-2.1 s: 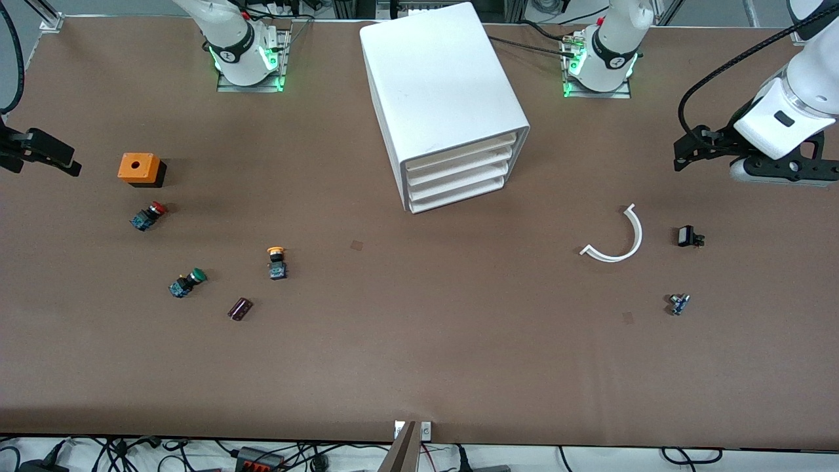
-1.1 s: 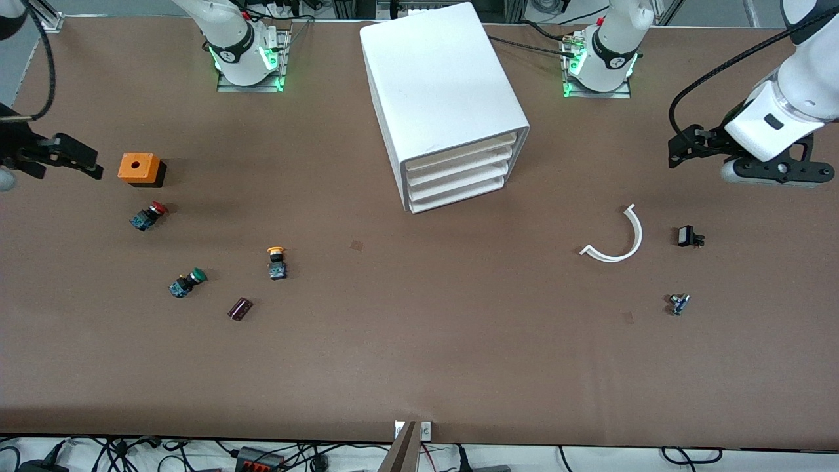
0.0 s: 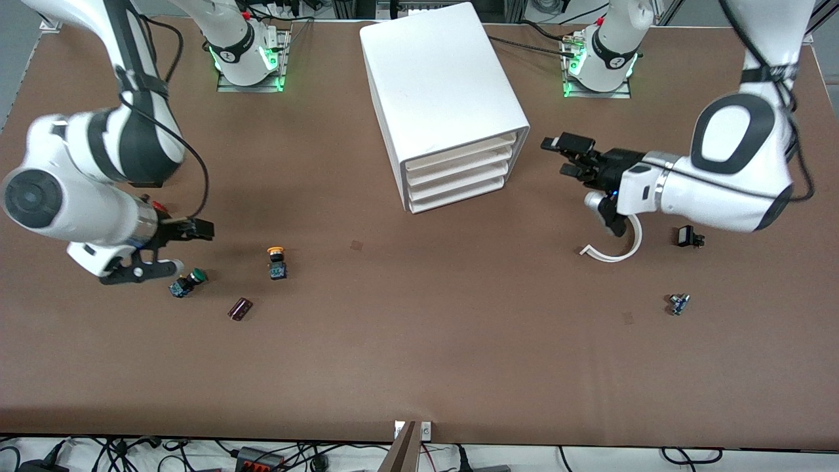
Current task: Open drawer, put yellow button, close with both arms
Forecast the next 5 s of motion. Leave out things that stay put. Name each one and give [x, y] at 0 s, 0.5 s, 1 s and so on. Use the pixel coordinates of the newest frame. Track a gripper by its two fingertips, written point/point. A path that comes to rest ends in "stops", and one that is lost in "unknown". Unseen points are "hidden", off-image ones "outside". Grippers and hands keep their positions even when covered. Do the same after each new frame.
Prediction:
yellow push button: [277, 262] [277, 262] [277, 262] [277, 262] [277, 262] [270, 272] [266, 281] [275, 281] [290, 278] [351, 249] [401, 222]
white drawer: [454, 121] [454, 121] [454, 121] [454, 121] [454, 121] [461, 143] [467, 163] [470, 173] stops
robot's left gripper: [541, 144]/[558, 168] [518, 170]/[520, 190] [492, 153]/[492, 169] [480, 140]/[479, 151] [479, 144]/[478, 148] [485, 160]/[484, 164] [493, 189]/[493, 192] [500, 198]/[500, 206] [511, 201]/[518, 214] [545, 213]/[575, 220] [589, 240]/[632, 247]
robot's right gripper: [166, 243]/[209, 238] [226, 262]/[264, 255] [245, 262]/[280, 256] [252, 264]/[286, 258] [259, 262]/[285, 258] [265, 267]/[280, 265] [253, 281]/[268, 279] [264, 274]/[280, 270] [272, 272]/[288, 267] [332, 250]/[348, 244] [410, 198]/[425, 192]

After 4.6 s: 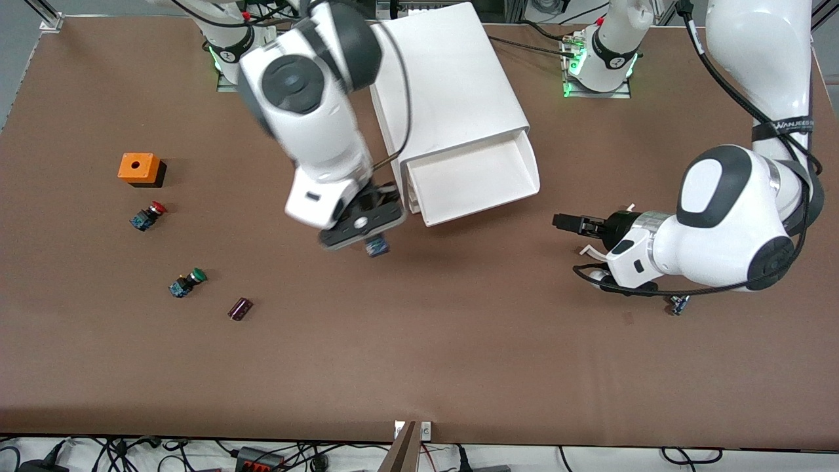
yellow push button: [374, 237] [411, 216] [449, 194] [465, 186] [465, 185] [464, 185] [464, 185] [464, 185] [464, 185] [460, 173] [453, 152]
white drawer: [471, 174] [471, 174] [471, 174] [471, 174] [471, 174] [471, 174] [471, 174] [471, 174] [471, 174] [467, 162] [459, 139]
robot's left gripper: [554, 219]/[589, 226] [595, 247]/[639, 253] [592, 265]/[635, 265] [594, 263]/[636, 262] [594, 263]/[637, 262] [594, 263]/[637, 262] [592, 265]/[635, 263] [523, 259]/[562, 250] [467, 232]/[505, 223] [459, 213]/[497, 205] [453, 191]/[490, 184]
robot's right gripper: [361, 233]/[377, 227] [421, 190]/[437, 185] [453, 181]/[468, 176] [453, 183]/[467, 179] [455, 182]/[469, 178] [442, 187]/[480, 176] [360, 212]/[408, 208] [253, 259]/[301, 260] [158, 271]/[208, 276] [86, 256]/[137, 263] outside/[55, 226]

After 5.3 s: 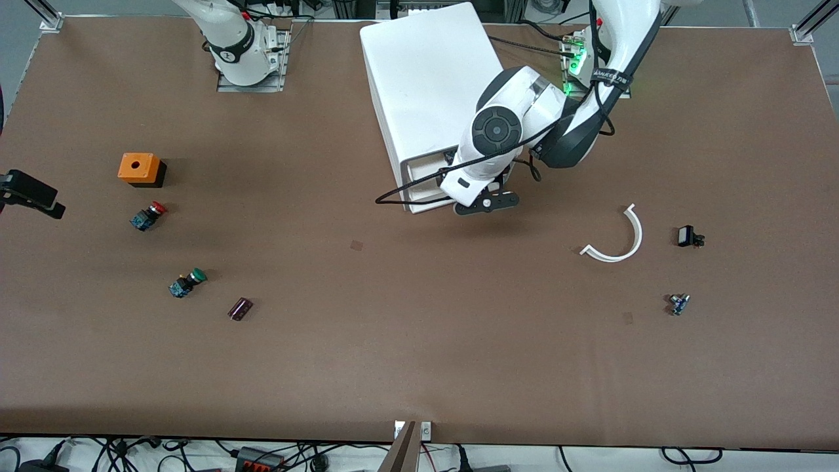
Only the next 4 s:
robot's left gripper: [449, 181]/[486, 174] [445, 173]/[482, 167] [450, 176]/[487, 170] [504, 214]/[547, 209] [581, 223]/[630, 225] [667, 215]/[718, 221] [674, 180]/[725, 185] stops
robot's right gripper: [3, 210]/[60, 213] [26, 187]/[79, 190] [29, 175]/[82, 178] [29, 175]/[82, 178] [31, 174]/[85, 176] stops

